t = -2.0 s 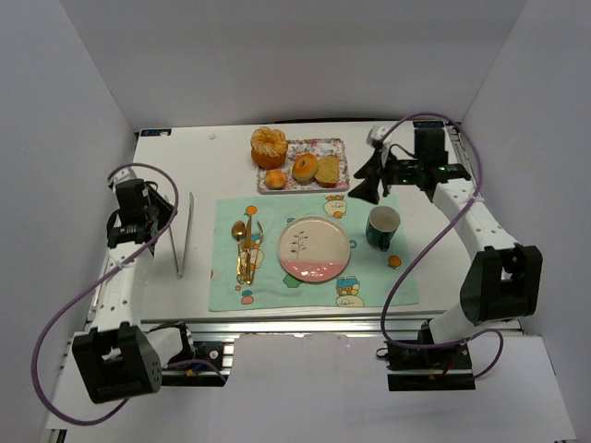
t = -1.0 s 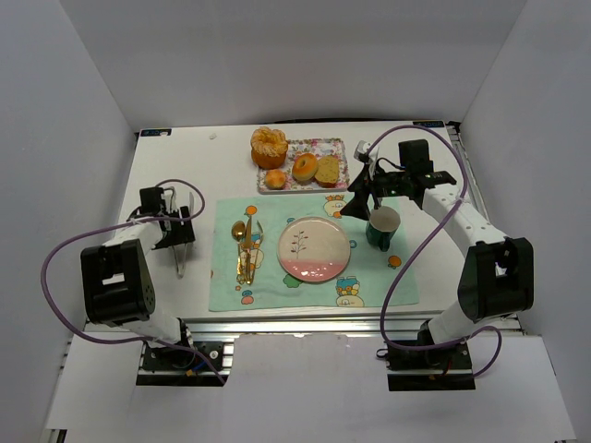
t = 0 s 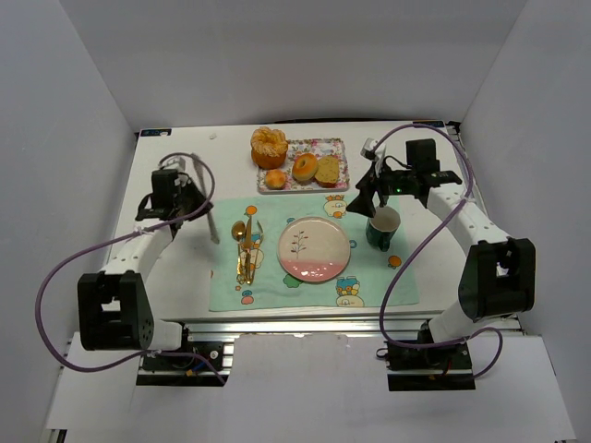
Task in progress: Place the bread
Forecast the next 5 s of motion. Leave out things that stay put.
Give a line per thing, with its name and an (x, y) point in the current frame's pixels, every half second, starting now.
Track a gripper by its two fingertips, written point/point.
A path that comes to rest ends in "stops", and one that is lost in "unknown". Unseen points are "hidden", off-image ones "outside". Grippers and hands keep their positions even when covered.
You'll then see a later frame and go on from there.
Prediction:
metal tongs: (205, 197) (261, 185) (295, 186) (306, 193) (307, 193) (306, 197) (306, 196) (308, 196) (309, 194) (311, 187) (310, 180)
bread slice: (327, 171) (327, 171) (327, 171) (327, 171) (327, 171) (327, 171) (327, 171) (327, 170) (328, 169) (331, 161) (337, 145)
robot's left gripper: (210, 206)/(212, 205) (276, 189)/(281, 185) (296, 195)/(302, 190) (305, 204)/(311, 196) (308, 203)/(313, 194) (305, 206)/(310, 197) (307, 204)/(312, 195) (309, 204)/(314, 195) (312, 200)/(314, 196) (316, 188)/(317, 185) (315, 182)/(316, 179)
robot's right gripper: (346, 208)/(355, 187) (356, 198)/(368, 179) (359, 195)/(371, 176) (360, 195)/(372, 177) (360, 197)/(372, 179) (361, 197)/(374, 179) (362, 198)/(374, 180) (362, 198)/(374, 179) (363, 197)/(375, 178) stops

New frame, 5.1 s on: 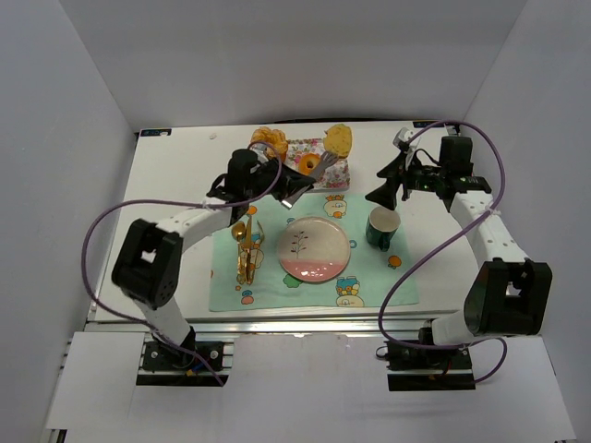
metal tongs: (310, 179) (281, 247) (278, 266) (282, 257) (286, 222) (285, 183) (286, 183) stops
bread slice: (338, 141) (323, 211) (319, 238) stops
robot's left gripper: (314, 184)/(315, 181) (282, 255)/(284, 252) (280, 274)/(283, 269) (277, 277)/(284, 269) (289, 222)/(293, 214) (287, 193)/(291, 182) (288, 194)/(292, 183) (288, 194)/(292, 183) (289, 194)/(293, 183) (289, 197)/(294, 186) (291, 192)/(293, 187)

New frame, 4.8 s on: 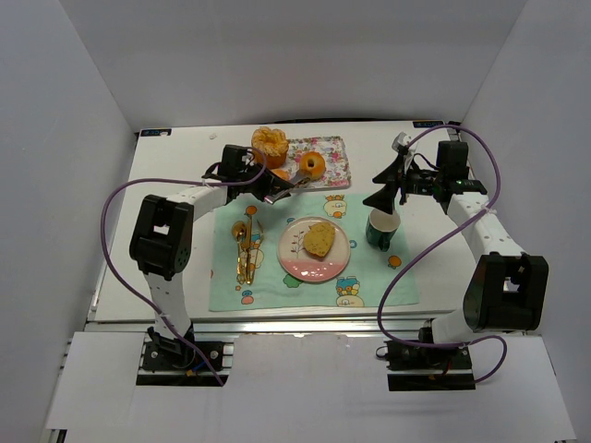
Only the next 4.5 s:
metal tongs: (288, 187) (288, 186) (282, 193) (275, 218) (278, 249) (278, 256) (277, 255) (239, 205) (195, 211) (188, 221)
golden bagel: (312, 165) (311, 166) (312, 170) (315, 190) (323, 229) (321, 236) stops
robot's left gripper: (290, 193)/(293, 187) (290, 191)/(292, 187) (287, 185)/(289, 181) (279, 236)/(281, 233) (281, 258)/(283, 255) (277, 266)/(284, 258) (275, 265)/(282, 258) (244, 208)/(245, 207) (192, 219)/(193, 219) (177, 230)/(193, 226)

